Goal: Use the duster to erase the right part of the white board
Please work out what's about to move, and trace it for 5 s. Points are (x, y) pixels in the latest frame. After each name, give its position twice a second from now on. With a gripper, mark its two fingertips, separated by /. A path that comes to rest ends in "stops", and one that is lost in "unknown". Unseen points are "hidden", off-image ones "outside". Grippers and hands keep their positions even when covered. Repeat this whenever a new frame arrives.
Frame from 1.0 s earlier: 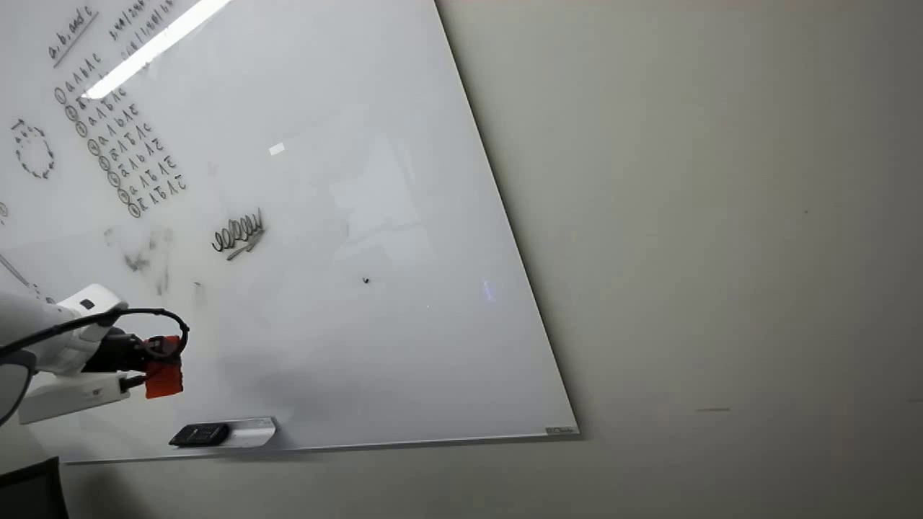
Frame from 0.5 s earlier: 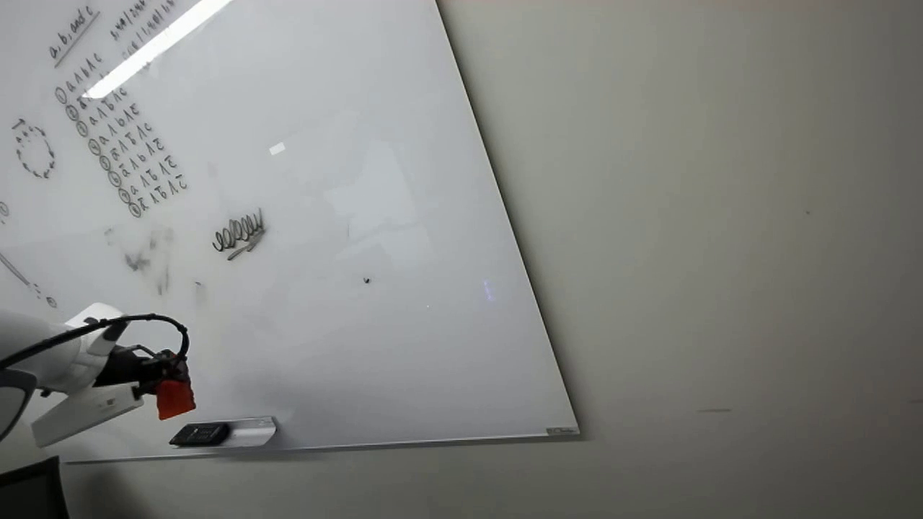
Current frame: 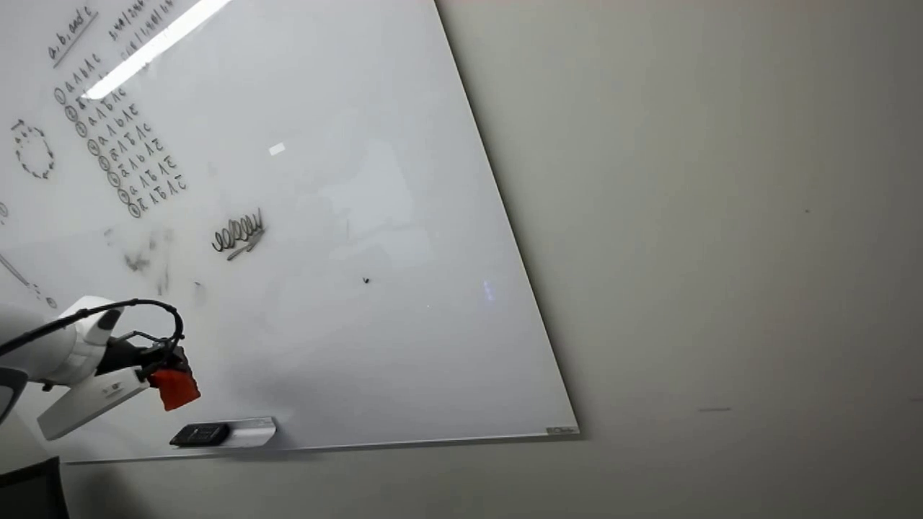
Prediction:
red duster: (175, 382) (187, 350) (149, 343) (140, 373) (182, 370) (193, 378) (203, 386) (216, 393) (228, 399) (235, 415) (238, 418)
gripper: (187, 366)/(163, 380) (206, 330)/(187, 349) (136, 328)/(120, 351) (142, 359)/(128, 379) (181, 357)/(169, 375) (189, 366)/(174, 380) (207, 377)/(192, 387) (221, 387)/(206, 395) (233, 393)/(218, 399) (239, 410)/(226, 415) (241, 412)/(228, 416)

